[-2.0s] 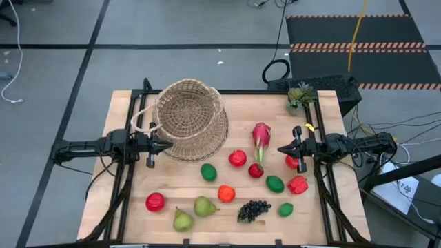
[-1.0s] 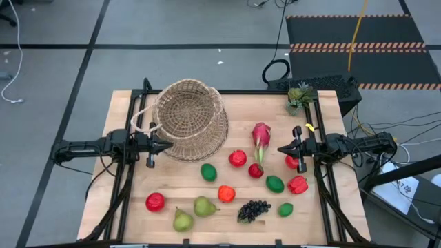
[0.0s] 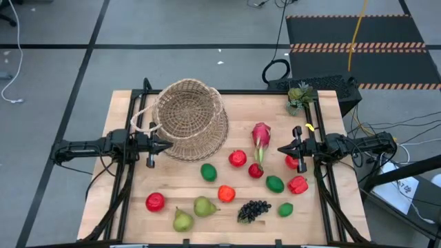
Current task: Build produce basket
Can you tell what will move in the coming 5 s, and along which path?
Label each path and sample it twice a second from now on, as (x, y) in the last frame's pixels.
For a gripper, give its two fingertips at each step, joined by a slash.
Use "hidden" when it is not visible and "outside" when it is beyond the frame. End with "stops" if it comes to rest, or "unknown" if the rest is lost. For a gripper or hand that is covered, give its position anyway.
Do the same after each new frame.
robot's left gripper: (174, 145)/(174, 147) (174, 145)/(174, 147) (174, 145)/(174, 147) (174, 145)/(174, 147) (174, 145)/(174, 146) (173, 151)/(173, 151) (170, 155)/(170, 155) (176, 160)/(176, 160) (170, 147)/(170, 147) (157, 131)/(157, 131) (152, 123)/(152, 123)

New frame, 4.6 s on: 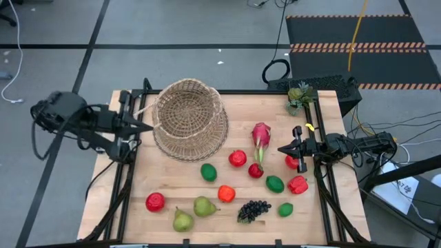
robot's left gripper: (155, 128)/(155, 128) (152, 123)/(152, 123) (157, 125)/(157, 127) (164, 130)/(164, 131) (172, 142)/(172, 142) (185, 162)/(185, 163) (186, 163)/(185, 163) (192, 173)/(192, 174) (186, 182)/(186, 183) (168, 190)/(167, 195) (153, 193)/(153, 202)
robot's right gripper: (277, 151)/(277, 151) (277, 151)/(277, 151) (282, 146)/(282, 146) (284, 135)/(284, 135) (278, 129)/(278, 129) (269, 141)/(269, 141) (266, 143)/(266, 143) (260, 146)/(260, 146) (258, 148)/(258, 148) (256, 150)/(256, 150) (257, 156)/(257, 156)

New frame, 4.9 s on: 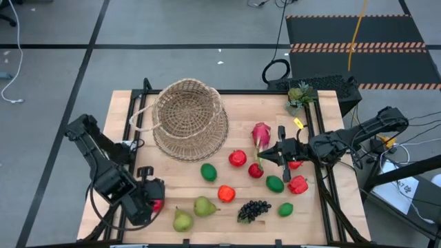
red apple: (155, 202) (155, 202) (155, 202) (155, 202) (155, 202) (156, 203) (157, 204) (159, 204) (161, 205) (165, 199) (170, 194)
robot's left gripper: (156, 194)/(156, 202) (143, 190)/(143, 202) (137, 192)/(136, 204) (140, 192)/(140, 204) (142, 186)/(146, 207) (150, 194)/(154, 214) (152, 194)/(156, 213) (153, 194)/(157, 213) (156, 195)/(159, 214) (157, 194)/(160, 213) (166, 185)/(168, 204)

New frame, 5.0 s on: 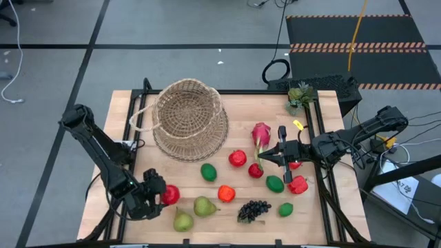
red apple: (170, 194) (178, 187) (185, 178) (190, 171) (197, 167) (204, 173) (208, 178) (212, 172) stops
robot's left gripper: (166, 185)/(168, 204) (177, 176)/(177, 197) (183, 167)/(184, 192) (189, 159)/(191, 185) (198, 156)/(197, 183) (207, 163)/(205, 190) (209, 165)/(206, 193) (211, 159)/(211, 185) (209, 164)/(211, 184) (210, 163)/(211, 185) (211, 160)/(208, 188)
robot's right gripper: (257, 156)/(257, 156) (256, 156)/(256, 156) (254, 157)/(254, 157) (254, 156)/(254, 156) (245, 159)/(245, 159) (234, 167)/(234, 163) (238, 170)/(238, 161) (247, 180)/(246, 170) stops

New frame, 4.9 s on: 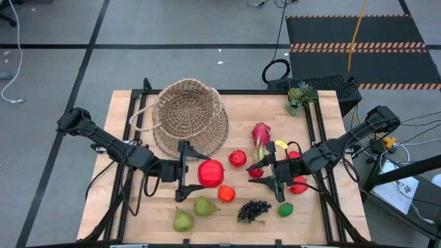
red apple: (211, 173) (210, 169) (211, 171) (211, 171) (211, 172) (211, 171) (211, 171) (212, 171) (212, 168) (212, 162) (209, 147)
robot's left gripper: (211, 161)/(209, 188) (212, 160)/(207, 186) (212, 160)/(208, 187) (212, 160)/(208, 187) (212, 160)/(208, 187) (212, 160)/(208, 187) (212, 160)/(209, 187) (212, 160)/(209, 187) (213, 161)/(209, 188) (204, 152)/(204, 179) (180, 139)/(181, 166)
robot's right gripper: (248, 180)/(246, 170) (245, 174)/(244, 164) (233, 180)/(234, 170) (227, 182)/(228, 174) (224, 174)/(225, 168) (223, 173)/(224, 168) (222, 171)/(223, 165) (222, 168)/(222, 167) (223, 168)/(223, 168) (227, 166)/(227, 166) (229, 155)/(229, 155)

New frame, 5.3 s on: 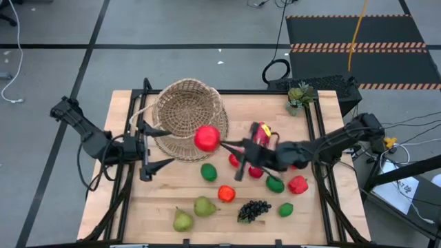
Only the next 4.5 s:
red apple: (207, 138) (181, 121) (180, 101) (175, 108) (179, 112) (183, 117) (193, 122) (191, 121) stops
robot's left gripper: (173, 134)/(175, 160) (163, 126)/(165, 151) (161, 124)/(163, 149) (161, 124)/(163, 149) (162, 125)/(163, 150) (164, 128)/(165, 153) (164, 129)/(165, 153) (165, 129)/(166, 154) (173, 137)/(175, 162) (184, 147)/(186, 172)
robot's right gripper: (219, 141)/(219, 141) (192, 123)/(192, 123) (190, 103)/(190, 103) (184, 110)/(184, 110) (187, 114)/(187, 114) (189, 117)/(189, 117) (187, 118)/(188, 115) (185, 121)/(187, 114) (217, 160)/(217, 151) (247, 187)/(245, 178)

